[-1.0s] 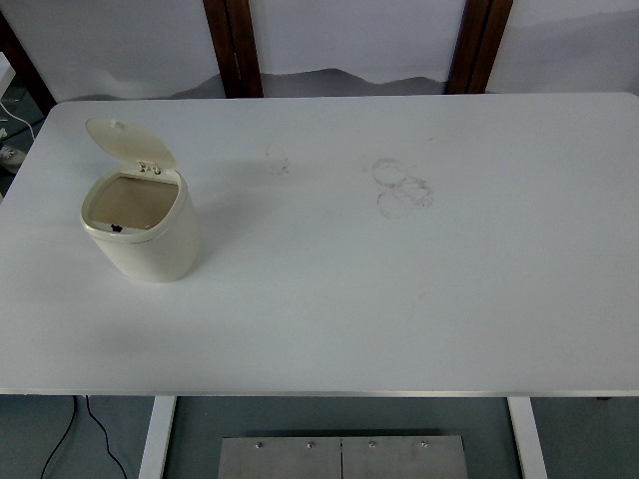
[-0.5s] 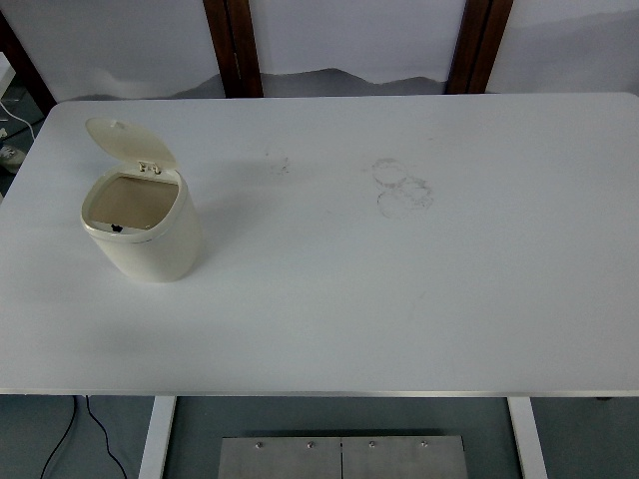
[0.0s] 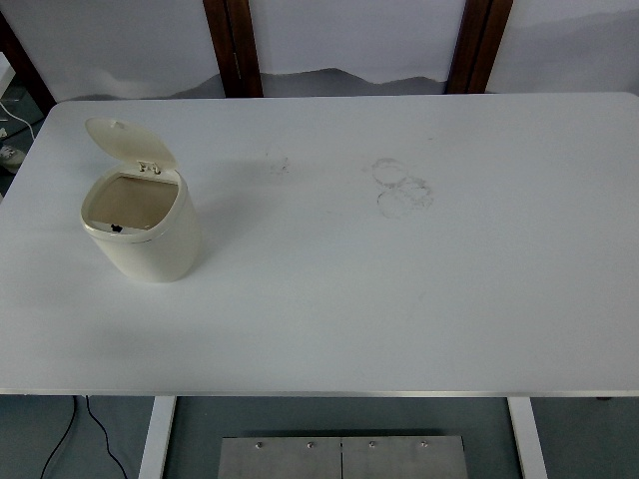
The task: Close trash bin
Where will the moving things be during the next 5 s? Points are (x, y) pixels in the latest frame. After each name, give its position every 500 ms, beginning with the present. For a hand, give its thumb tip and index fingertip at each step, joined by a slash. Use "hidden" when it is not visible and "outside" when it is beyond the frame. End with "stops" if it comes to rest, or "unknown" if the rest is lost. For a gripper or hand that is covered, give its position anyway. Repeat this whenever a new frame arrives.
cream trash bin lid: (131, 144) (131, 144) (131, 144) (131, 144) (131, 144) (131, 144) (131, 144) (129, 146) (127, 158) (127, 179) (129, 191)
black and white robot hand: outside outside outside outside (55, 62)/(28, 8) (108, 67)/(103, 13) (136, 101)/(145, 41) (142, 134)/(157, 75) (135, 175)/(154, 117) (131, 202)/(152, 145) (119, 216)/(140, 160)

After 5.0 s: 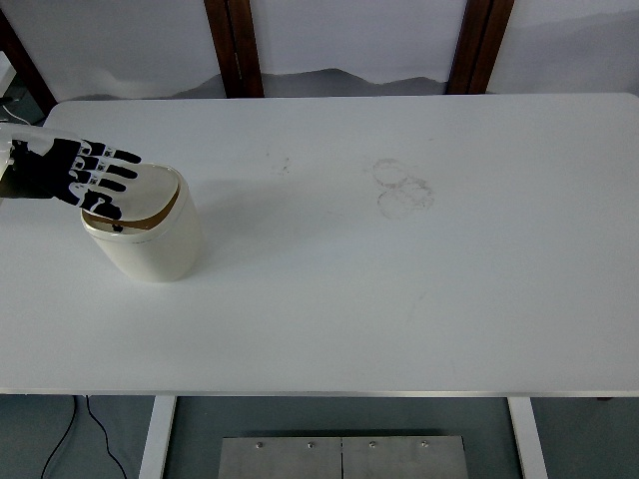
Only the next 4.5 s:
black and white robot hand: (119, 216)/(140, 160) (120, 223)/(141, 168) (119, 229)/(138, 175) (119, 220)/(137, 163) (109, 98)/(126, 32) outside outside outside outside outside

